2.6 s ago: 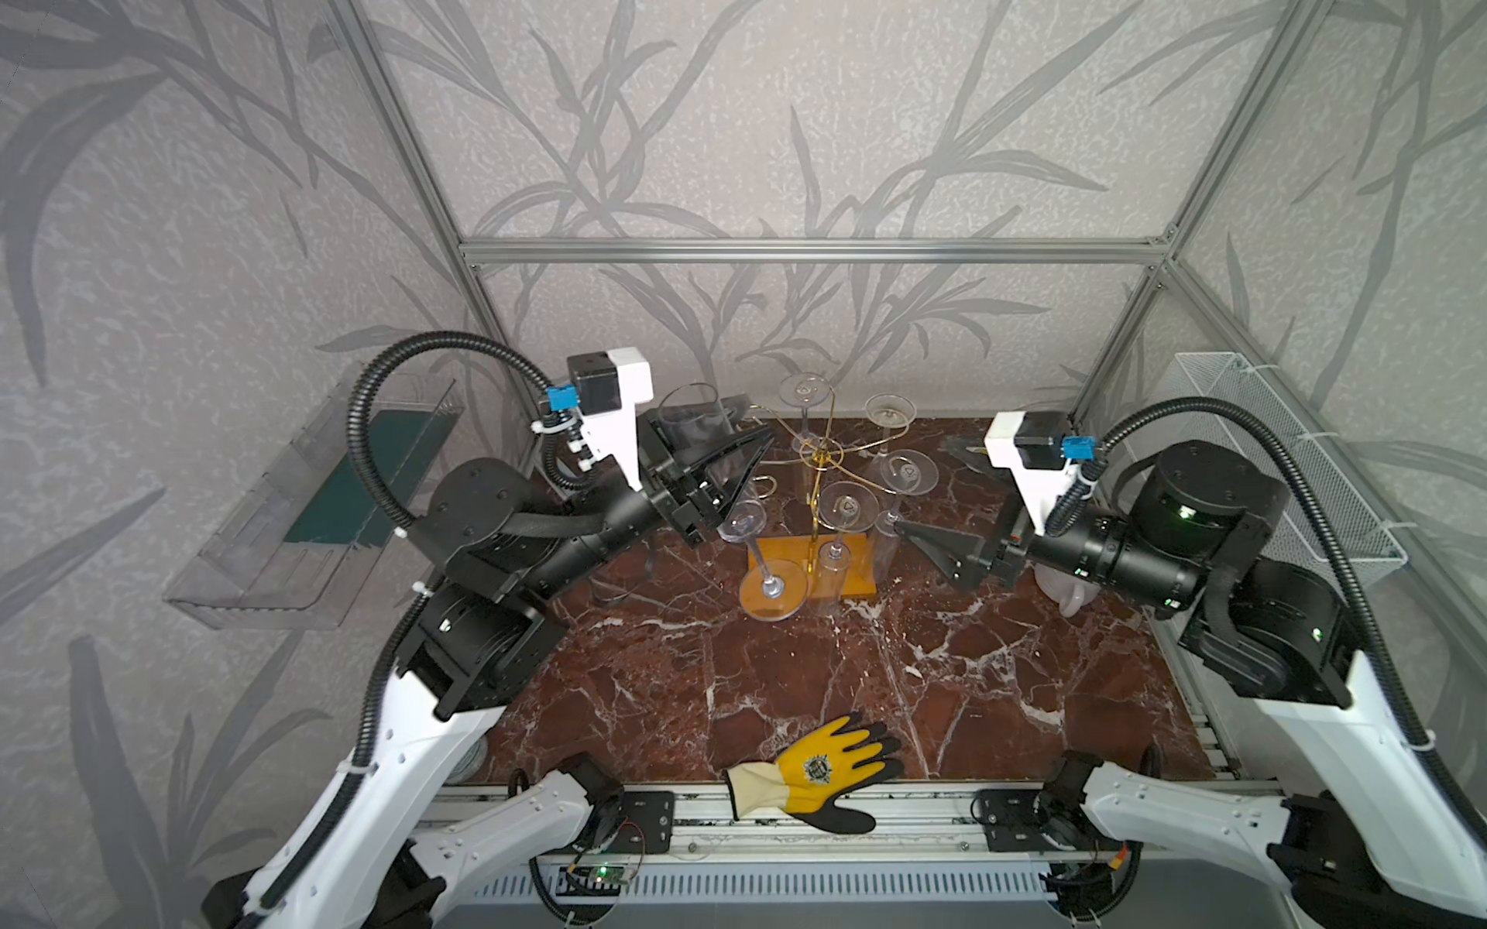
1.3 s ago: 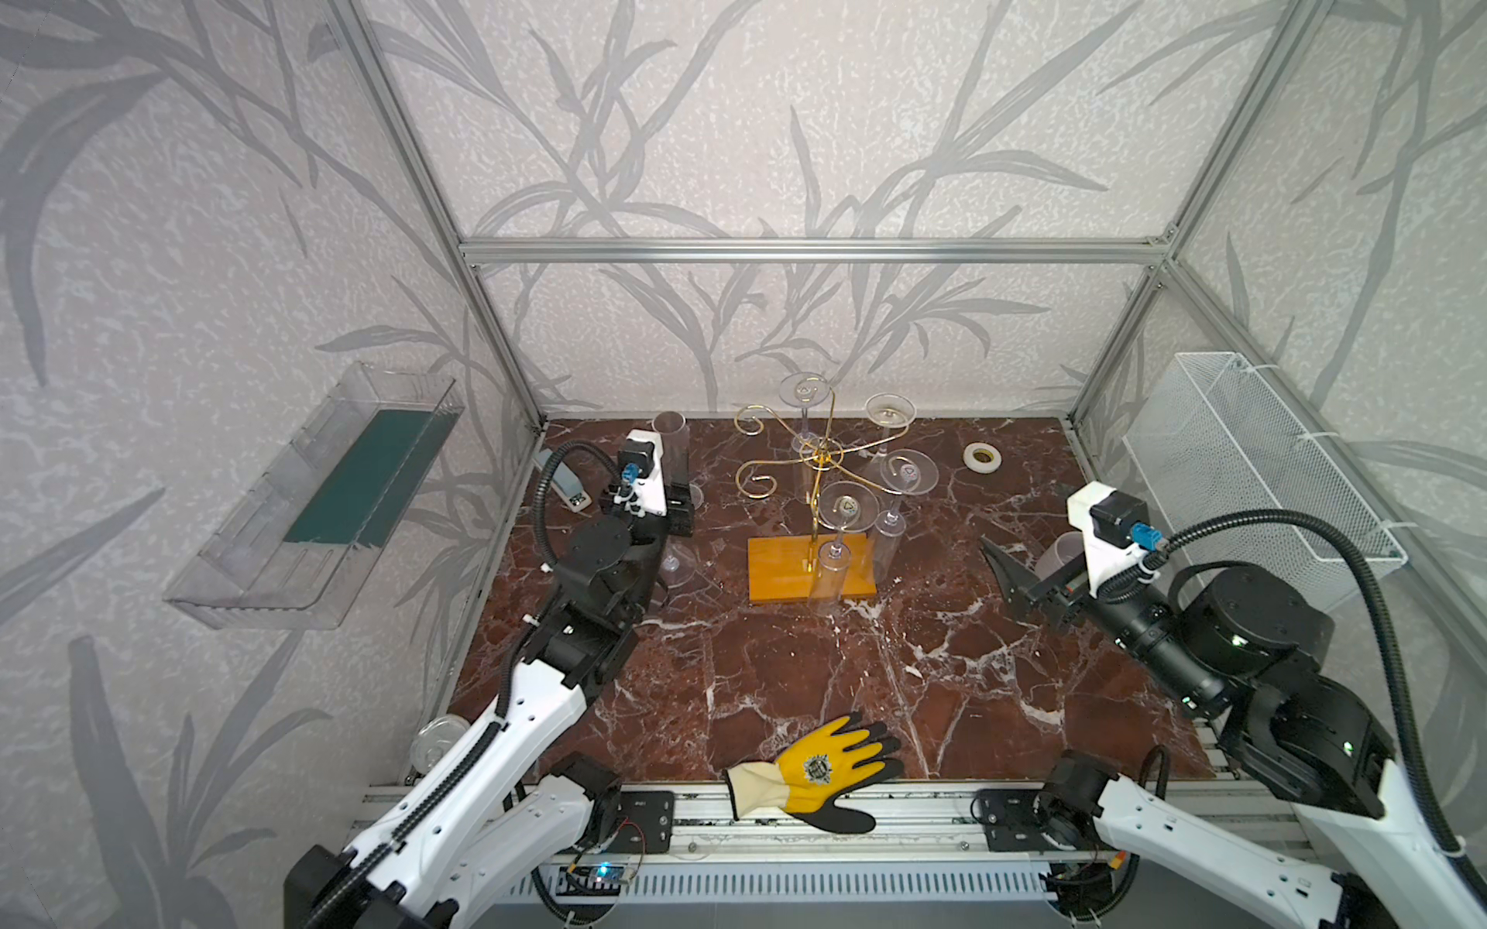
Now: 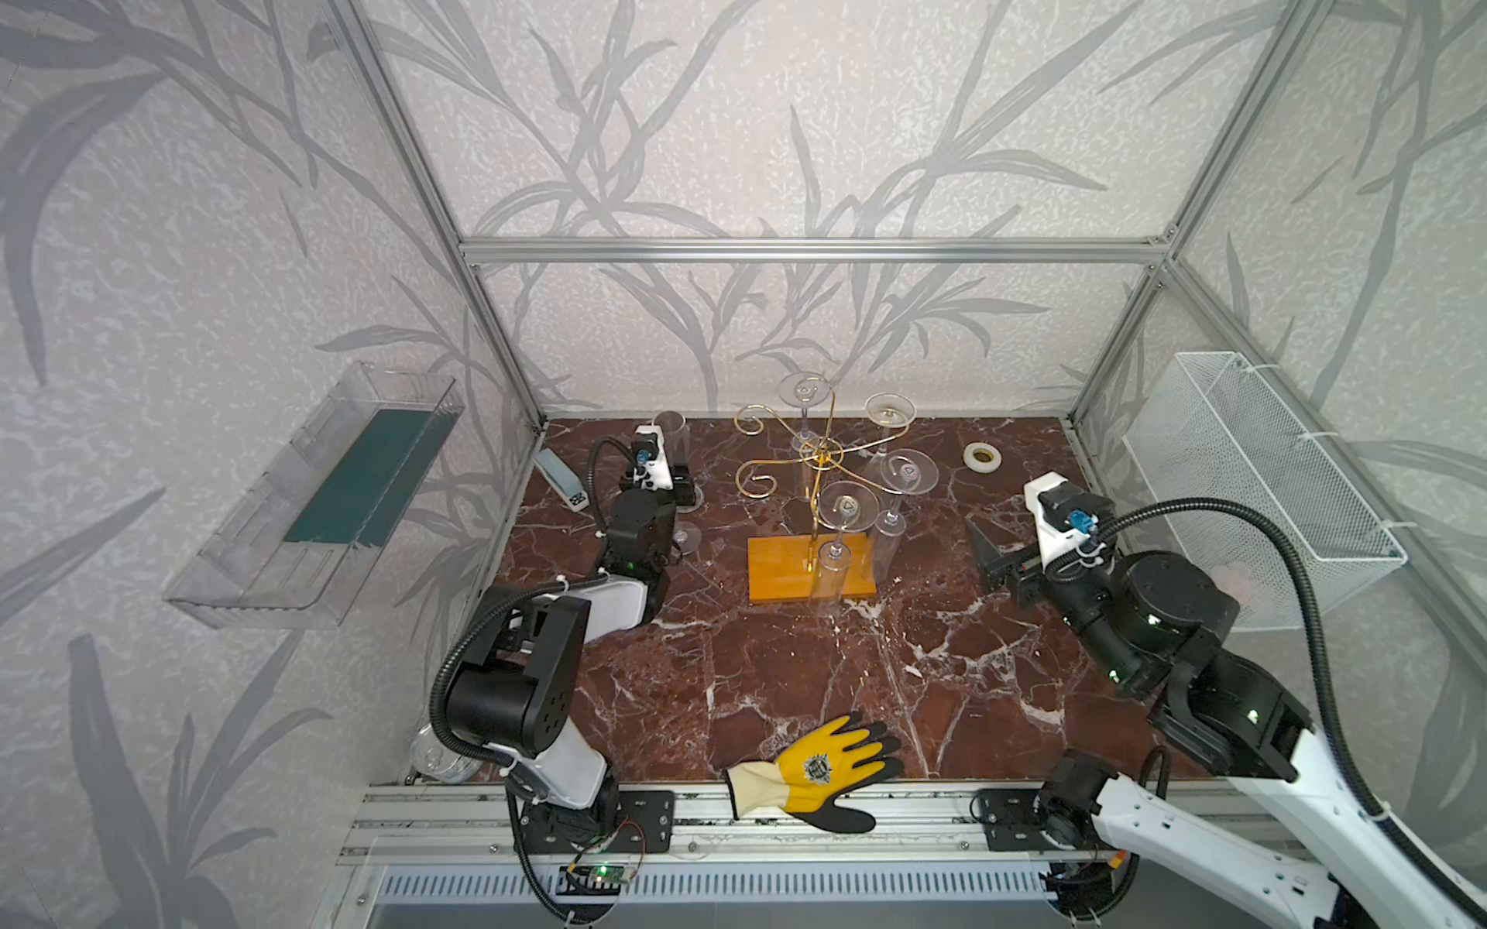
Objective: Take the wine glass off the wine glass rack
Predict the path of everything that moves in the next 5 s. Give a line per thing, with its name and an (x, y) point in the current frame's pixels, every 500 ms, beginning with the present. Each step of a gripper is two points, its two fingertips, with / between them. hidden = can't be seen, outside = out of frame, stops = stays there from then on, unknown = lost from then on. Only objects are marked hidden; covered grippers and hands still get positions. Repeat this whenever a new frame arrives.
left gripper: (653, 469)/(685, 469) (653, 471)/(687, 471) (653, 474)/(688, 474) (638, 472)/(701, 469) (611, 471)/(693, 469) (586, 464)/(664, 461) (588, 477)/(658, 471) (590, 496)/(656, 489) (592, 509)/(658, 502) stops
right gripper: (964, 520)/(1022, 509) (964, 520)/(1022, 509) (966, 520)/(1025, 509) (969, 520)/(1027, 509) (971, 518)/(1027, 506) (971, 506)/(1016, 501) (953, 502)/(968, 488) (892, 524)/(898, 510) (869, 527)/(874, 513) (867, 518)/(871, 506) (862, 511)/(867, 504)

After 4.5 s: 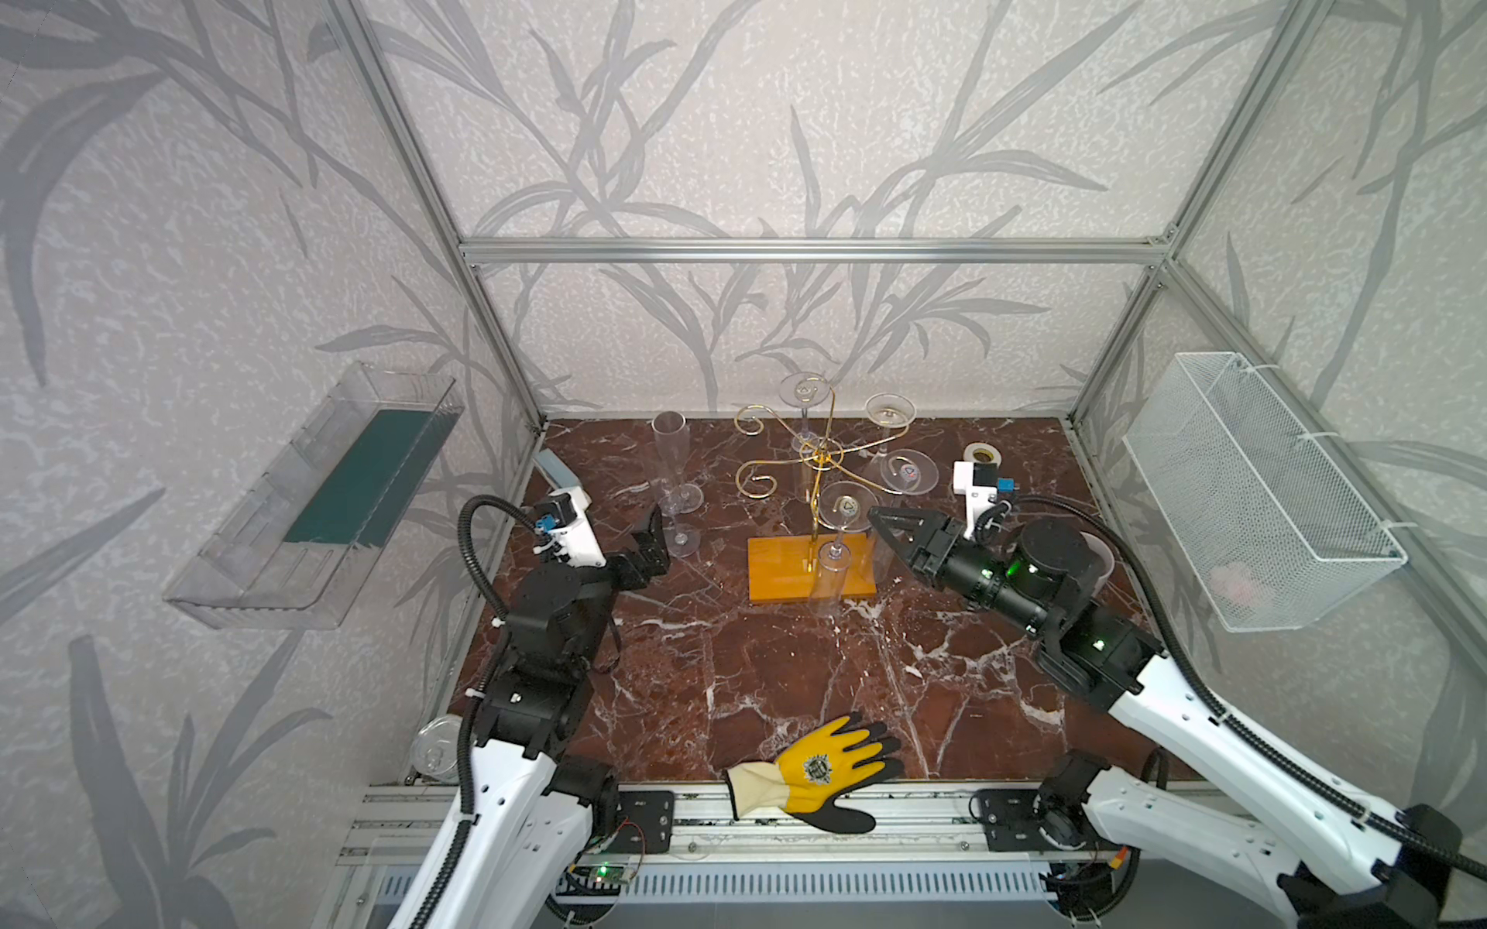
clear champagne flute: (834, 555) (834, 555) (831, 548) (839, 546) (836, 550) (833, 555) (824, 551) (839, 529) (866, 545) (901, 513) (931, 428)
right gripper: (867, 518)/(871, 506) (862, 511)/(867, 504) (862, 509)/(867, 504) (864, 509)/(869, 502) (862, 511)/(867, 504) (859, 513)/(863, 506) (848, 504)/(853, 497) (862, 484)/(867, 477) (893, 501)/(898, 495) (908, 504)/(912, 497) (907, 474)/(911, 467)

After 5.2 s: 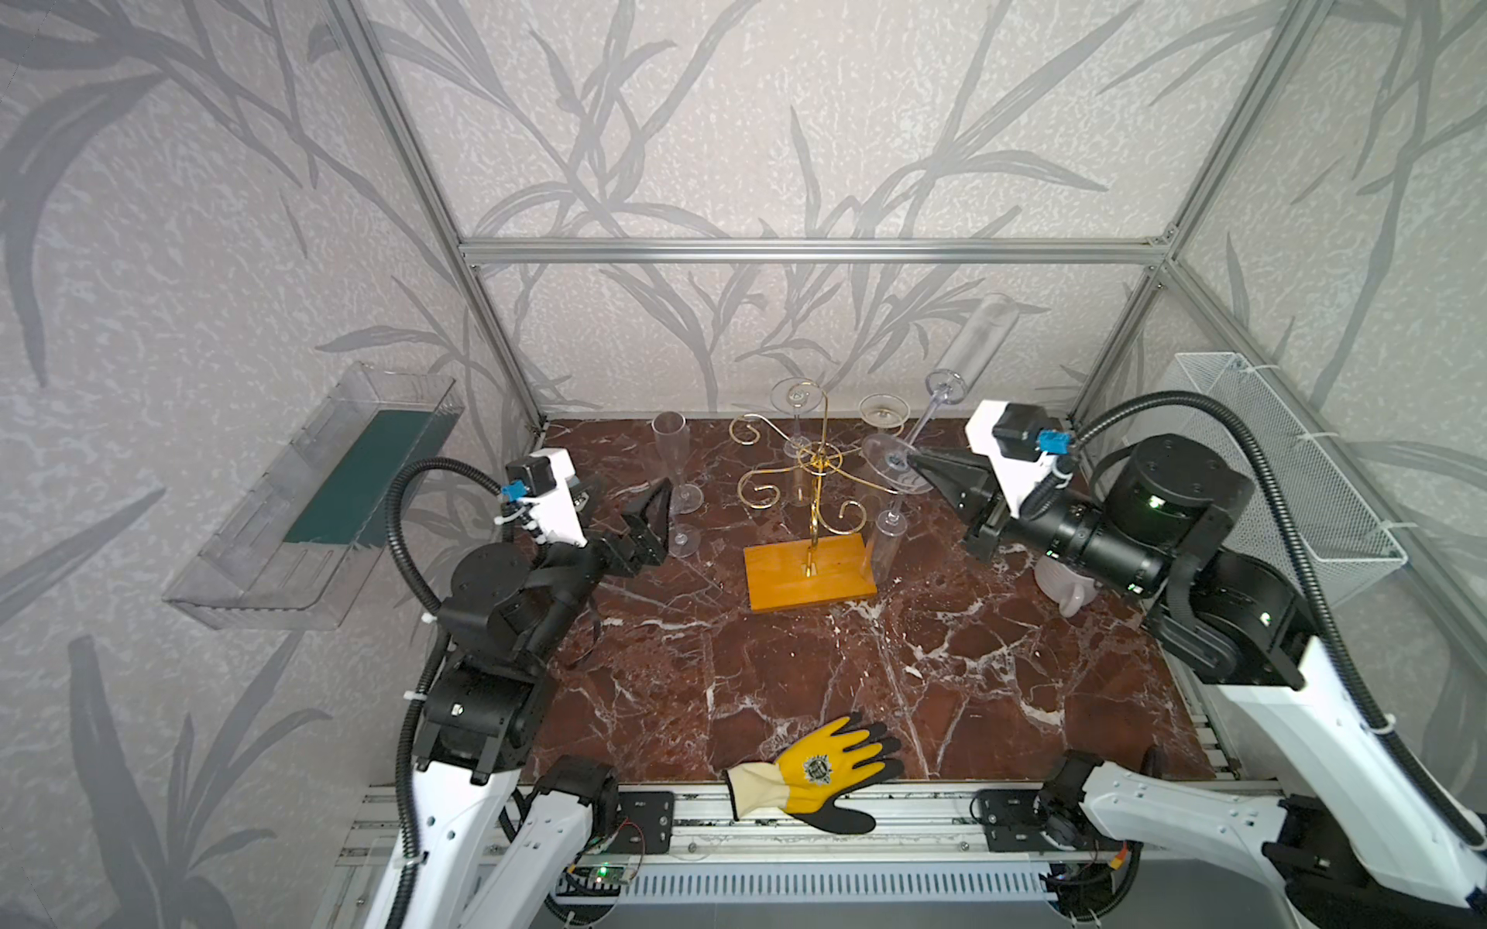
clear champagne flute: (946, 388) (886, 392) (835, 417) (820, 430) (813, 432) (806, 429) (775, 415) (794, 431) (816, 443) (823, 442) (837, 445)
left gripper: (604, 485)/(669, 478) (728, 448)/(730, 466) (799, 473)/(805, 489) (825, 499)/(827, 513) (829, 501)/(829, 511) (824, 495)/(825, 507) (783, 472)/(790, 481) (781, 477)/(791, 486) (792, 483)/(804, 492) (787, 484)/(803, 494) (740, 492)/(789, 517)
right gripper: (906, 460)/(911, 453) (862, 523)/(867, 515) (833, 556)/(838, 547) (822, 567)/(827, 560) (818, 572)/(822, 558) (818, 605)/(827, 525) (847, 515)/(909, 400) (776, 467)/(827, 372) (781, 431)/(823, 372) (786, 414)/(826, 374) (806, 410)/(846, 371)

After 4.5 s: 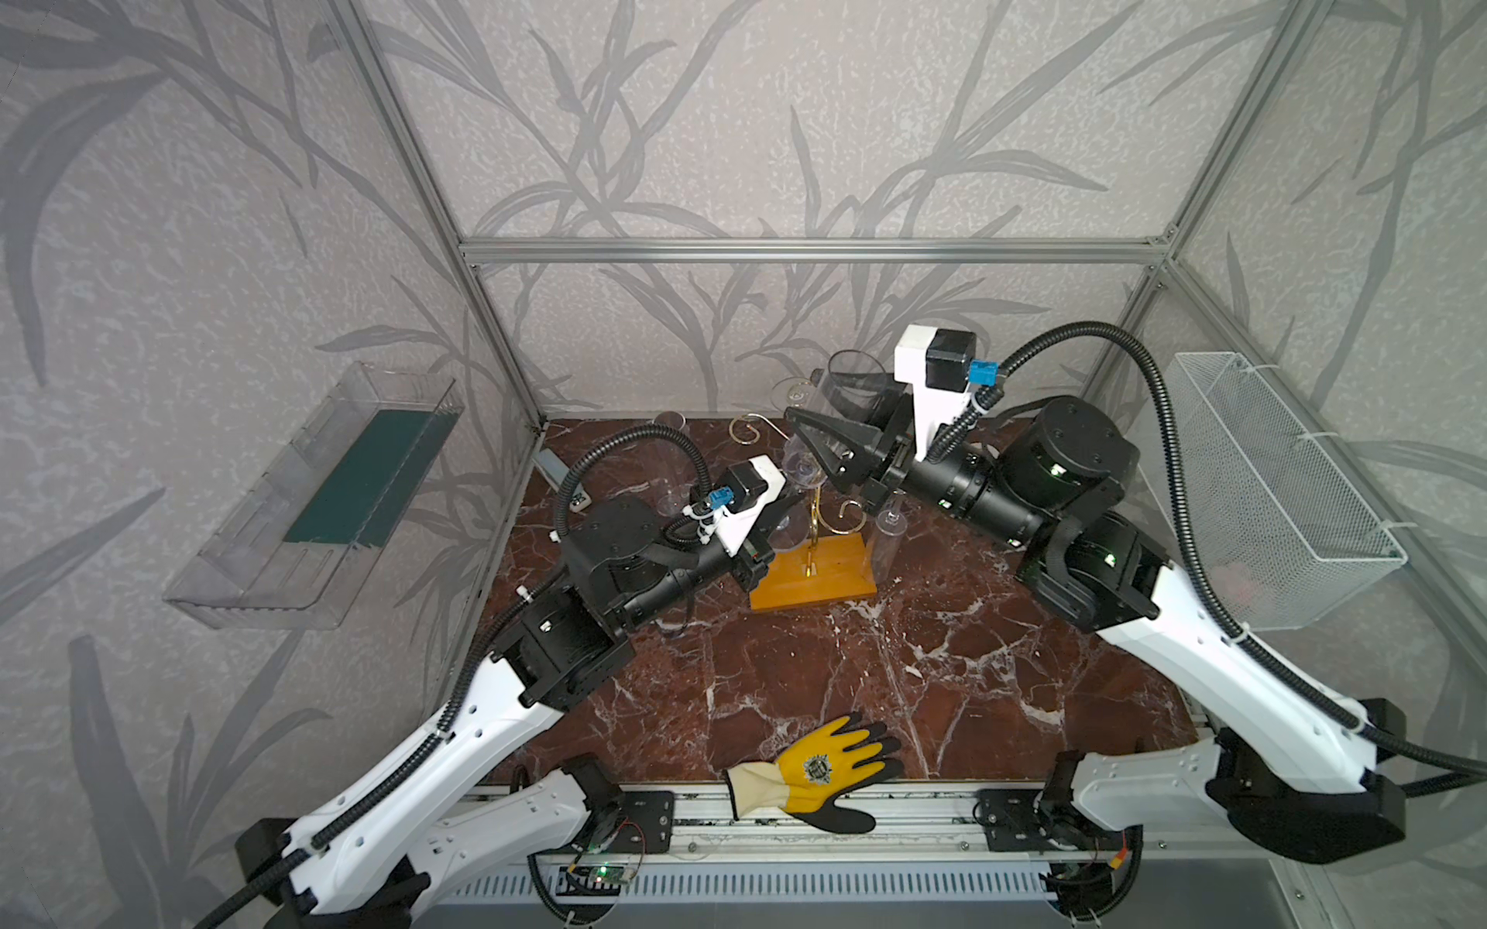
clear champagne flute: (822, 441) (829, 451) (931, 386) (989, 382) (968, 437) (942, 467) stops
left gripper: (790, 483)/(804, 492) (743, 492)/(792, 516) (703, 492)/(754, 523) (689, 494)/(741, 518) (687, 491)/(739, 510) (698, 488)/(744, 501) (704, 488)/(749, 499) (706, 488)/(750, 499) (704, 488)/(748, 499) (695, 486)/(743, 496) (674, 493)/(728, 500)
right gripper: (785, 413)/(825, 374) (799, 416)/(839, 376) (900, 347)/(940, 316) (961, 338)/(1002, 326) (944, 396)/(982, 390) (928, 434)/(961, 429) (923, 441)/(958, 436) (924, 440)/(963, 434) (921, 443)/(970, 434) (942, 438)/(984, 429) (991, 450)/(1017, 437)

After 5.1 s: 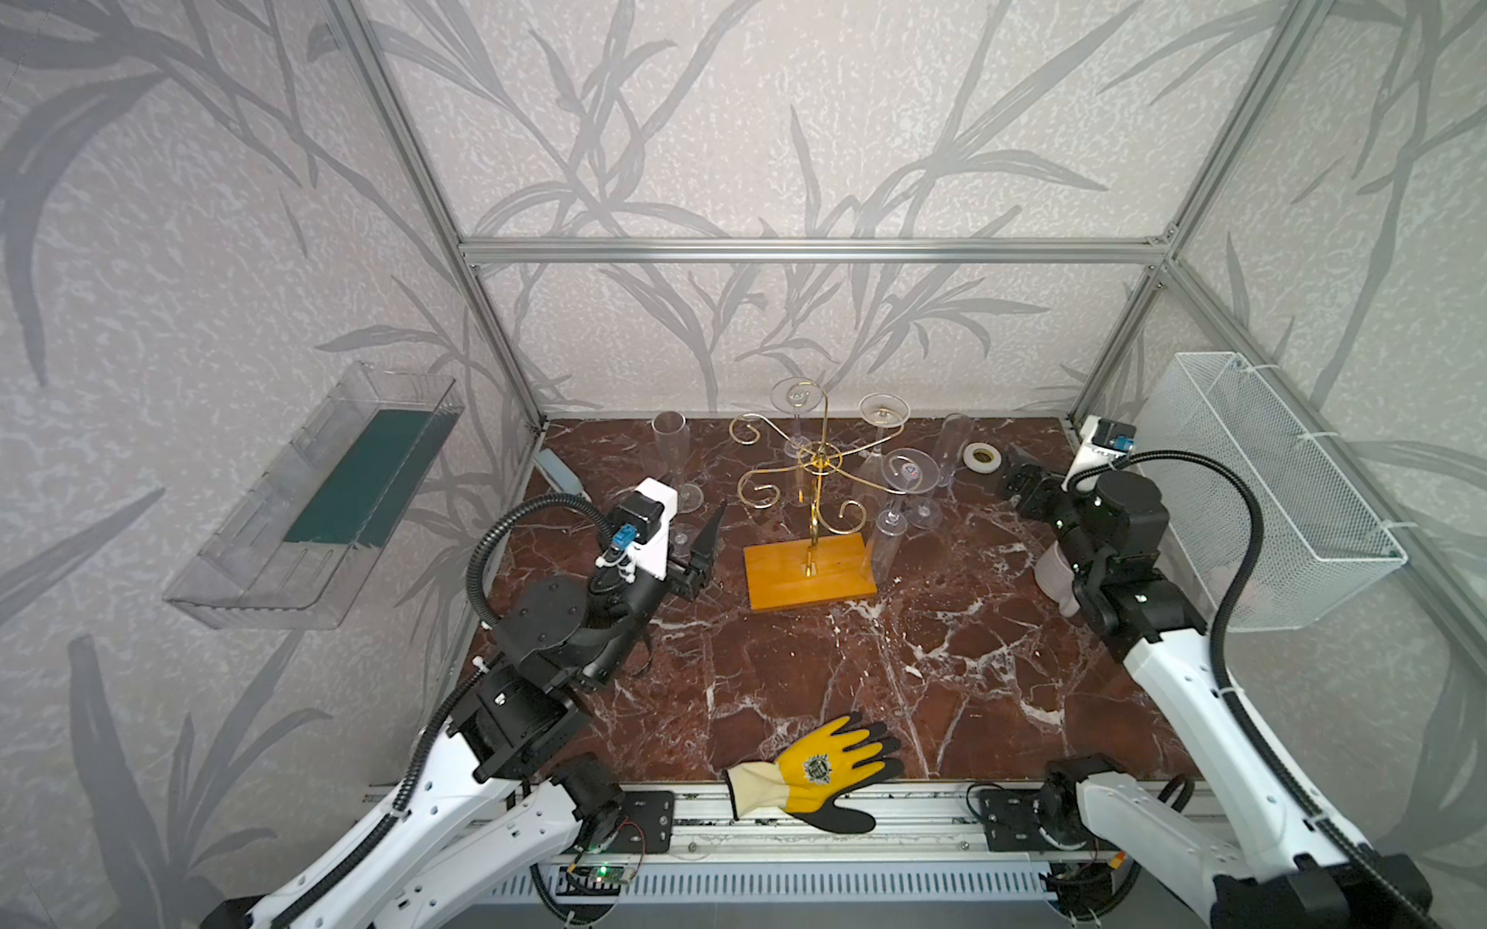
clear champagne flute: (892, 518) (892, 518) (892, 518) (892, 518) (892, 518) (894, 515) (899, 513) (884, 509) (868, 487) (916, 470) (978, 452)
left gripper: (669, 495)/(725, 502) (665, 502)/(725, 509) (661, 505)/(722, 512) (658, 508)/(719, 515) (656, 510)/(717, 517) (654, 511)/(714, 517) (653, 511)/(711, 516) (648, 513)/(707, 517) (634, 519)/(695, 523) (625, 524)/(687, 526) (645, 507)/(704, 514)
right gripper: (1001, 453)/(1025, 439) (978, 467)/(992, 451) (954, 465)/(965, 452) (930, 463)/(937, 453) (921, 464)/(926, 456) (920, 464)/(924, 457) (924, 462)/(929, 455) (908, 455)/(913, 448) (892, 432)/(896, 425) (942, 419)/(947, 412) (987, 445)/(991, 438)

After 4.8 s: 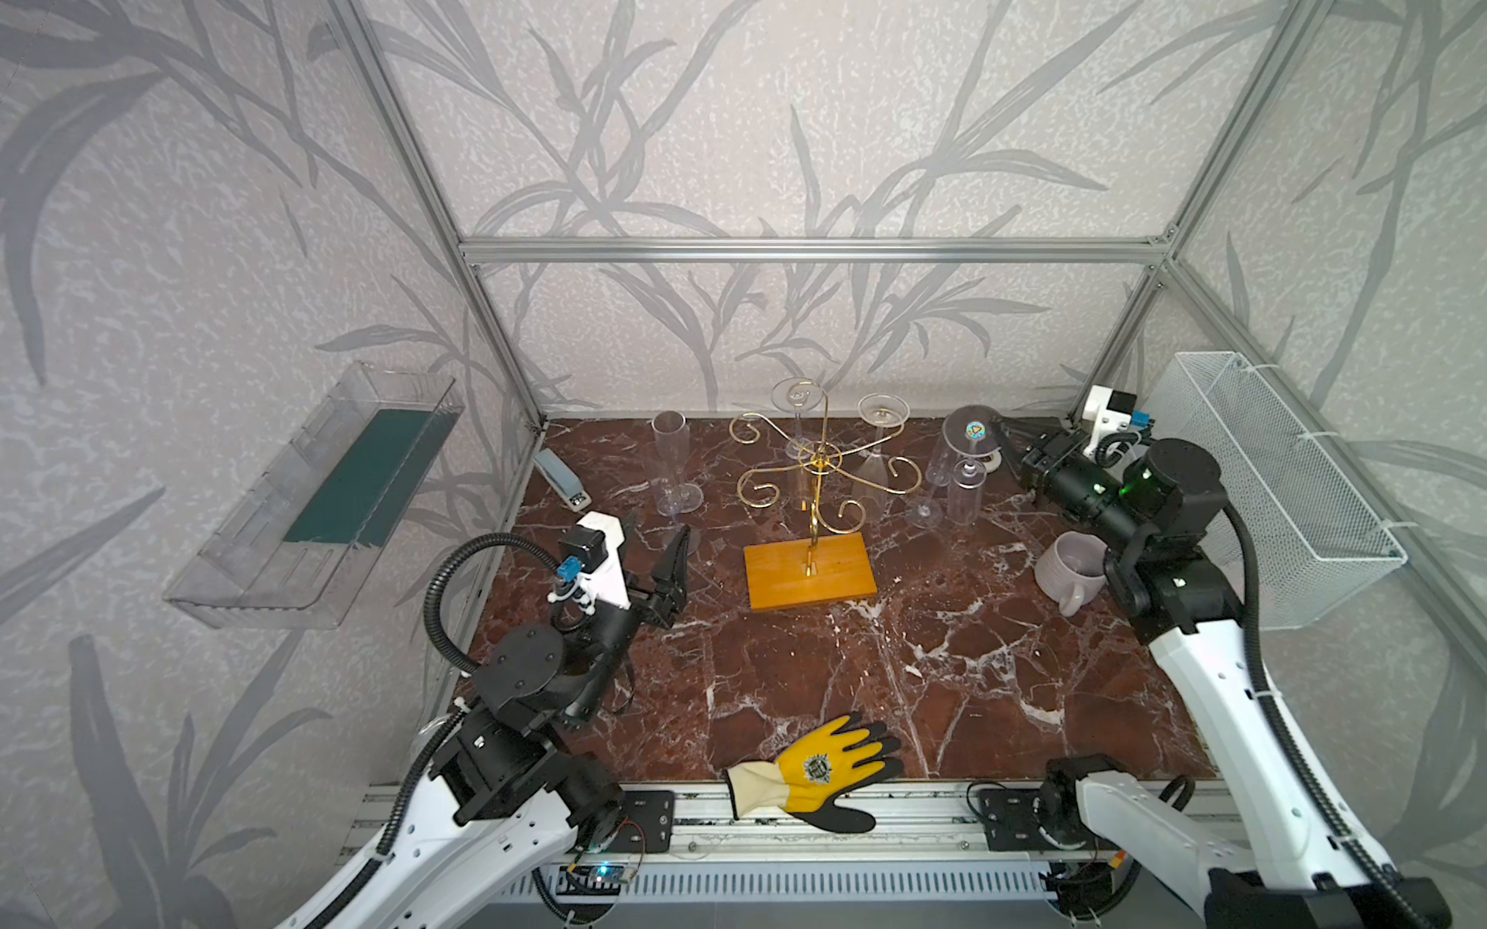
clear champagne flute: (967, 471) (995, 423) (925, 431) (855, 450) (830, 451) (822, 449) (791, 450) (795, 454) (816, 463) (821, 469) (853, 484)
left gripper: (627, 523)/(690, 525) (670, 484)/(725, 497) (742, 468)/(777, 498) (814, 510)/(829, 525) (845, 520)/(850, 530) (831, 513)/(837, 521) (795, 503)/(804, 511) (788, 502)/(799, 509) (796, 507)/(809, 514) (792, 508)/(812, 520) (764, 507)/(804, 536)
right gripper: (992, 427)/(997, 420) (979, 472)/(983, 465) (901, 554)/(906, 546) (842, 581)/(846, 572) (816, 592)/(822, 576) (822, 572)/(843, 527) (848, 498)/(911, 409) (804, 455)/(856, 387) (791, 441)/(830, 400) (797, 441)/(831, 405) (827, 455)/(863, 421)

